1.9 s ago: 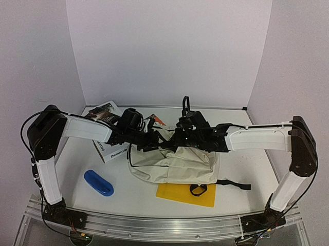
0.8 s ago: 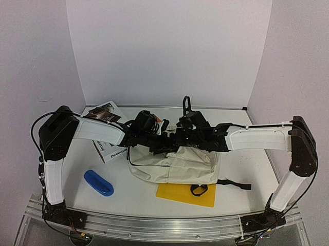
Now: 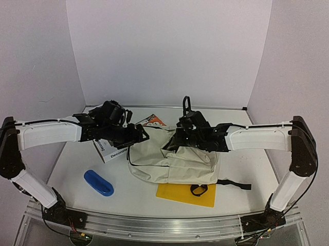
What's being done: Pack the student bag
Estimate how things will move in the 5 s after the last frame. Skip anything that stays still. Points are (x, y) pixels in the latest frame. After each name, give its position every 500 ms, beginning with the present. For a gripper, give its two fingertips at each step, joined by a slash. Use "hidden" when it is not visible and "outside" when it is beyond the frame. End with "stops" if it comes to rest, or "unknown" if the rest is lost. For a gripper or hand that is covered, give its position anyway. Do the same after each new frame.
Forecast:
blue glasses case: (99, 183) (99, 183) (99, 183) (99, 183) (98, 183) (98, 171) (101, 150) (107, 144) stops
robot's left gripper: (133, 143)/(148, 138) (89, 161)/(107, 149) (78, 179)/(93, 166) (85, 183)/(100, 170) (89, 183)/(99, 175) (90, 170)/(100, 164) (98, 139)/(108, 136) (102, 138)/(117, 137) (96, 149)/(114, 147) (97, 147)/(113, 145) (100, 149)/(114, 147)

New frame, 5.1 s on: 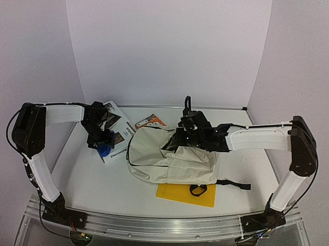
blue glasses case: (106, 143) (107, 143) (113, 140) (134, 146) (154, 153) (159, 152) (167, 149) (169, 147) (170, 147) (172, 147) hidden
white Decorate book: (116, 142) (116, 142) (116, 142) (115, 142) (115, 142) (111, 144) (109, 145) stops
robot's left gripper: (100, 149)/(114, 148) (102, 149)/(112, 148) (107, 146)/(118, 146) (132, 151)/(140, 151) (148, 158)/(155, 158) (155, 158)/(162, 159) (164, 150)/(172, 149) (164, 146)/(176, 142) (159, 146)/(170, 143) (167, 147)/(174, 145) (175, 152)/(181, 149)
robot's right gripper: (177, 135)/(178, 135) (177, 136)/(178, 136) (177, 135)/(177, 135) (175, 135)/(176, 135) (171, 137)/(172, 137) (170, 138)/(171, 138) (171, 137)/(171, 137) (174, 135)/(175, 135) stops

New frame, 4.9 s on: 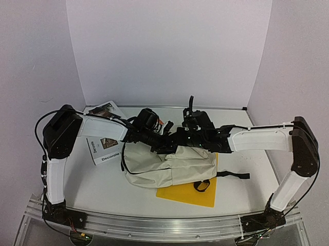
robot's left gripper: (175, 152)/(181, 150) (163, 149)/(173, 147) (147, 146)/(157, 142) (154, 157)/(161, 154) (161, 154)/(161, 154) (164, 153)/(164, 153) (159, 151)/(163, 149) (140, 137)/(151, 133) (146, 137)/(157, 131) (156, 143)/(165, 138) (161, 142)/(164, 140)
robot's right gripper: (175, 136)/(175, 136) (175, 136)/(175, 136) (174, 137)/(175, 137) (169, 145)/(170, 145) (169, 145)/(169, 145) (170, 144)/(170, 144) (161, 147)/(168, 147) (160, 122)/(173, 123) (165, 136)/(169, 136) (167, 137)/(173, 138) (167, 128)/(172, 129)

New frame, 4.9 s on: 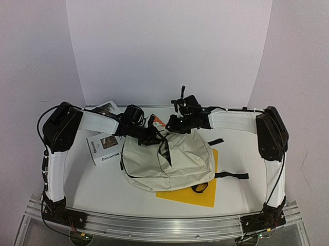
robot's left gripper: (160, 142)/(164, 140) (162, 142)/(162, 141) (159, 141)/(159, 141) (160, 142)/(160, 142) (160, 143)/(160, 143) (161, 144)/(161, 144) (160, 145)/(160, 145) (156, 145)/(160, 143) (153, 132)/(159, 129) (160, 137)/(169, 134) (163, 141)/(166, 140)
robot's right gripper: (167, 128)/(172, 129) (164, 131)/(170, 133) (164, 133)/(169, 134) (169, 133)/(175, 134) (169, 134)/(174, 135) (166, 140)/(171, 141) (165, 140)/(165, 140) (164, 134)/(164, 134) (166, 139)/(166, 139) stops

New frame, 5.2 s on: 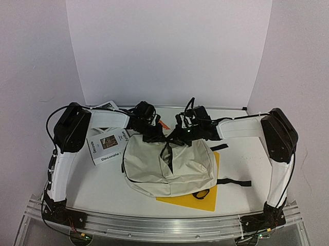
cream backpack: (170, 165) (170, 166) (170, 169) (171, 171) (172, 174) (172, 174) (172, 174) (173, 174) (173, 174) (172, 169) (171, 160)
robot's left gripper: (165, 141)/(166, 140) (165, 140)/(166, 140) (161, 136)/(162, 135) (159, 135)/(169, 132) (166, 149)/(174, 146) (165, 151)/(172, 149) (160, 150)/(170, 147) (167, 157)/(172, 155) (170, 155)/(171, 155) (168, 151)/(169, 150) (166, 142)/(166, 142)
robot's right gripper: (167, 140)/(167, 140) (167, 146)/(167, 146) (168, 154)/(168, 154) (169, 153)/(169, 153) (169, 153)/(169, 153) (169, 153)/(169, 153) (169, 153)/(169, 153) (169, 155)/(169, 155) (168, 155)/(169, 155) (167, 157)/(167, 157) (170, 161)/(170, 161)

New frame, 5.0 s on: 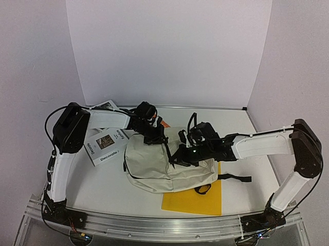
robot's left gripper: (166, 142)/(166, 142) (166, 141)/(167, 140) (164, 140)/(168, 138) (166, 150)/(174, 149) (167, 160)/(174, 159) (172, 160)/(173, 160) (172, 160)/(172, 160) (170, 160)/(170, 160) (167, 156)/(169, 156) (139, 135)/(151, 131) (125, 147)/(137, 143)
robot's right gripper: (170, 161)/(170, 161) (176, 168)/(176, 168) (179, 168)/(179, 168) (177, 161)/(177, 161) (178, 160)/(179, 160) (181, 158)/(181, 158) (183, 165)/(183, 165) (181, 173)/(181, 173) (182, 166)/(186, 167) (199, 148)/(216, 155) (209, 161)/(221, 165)

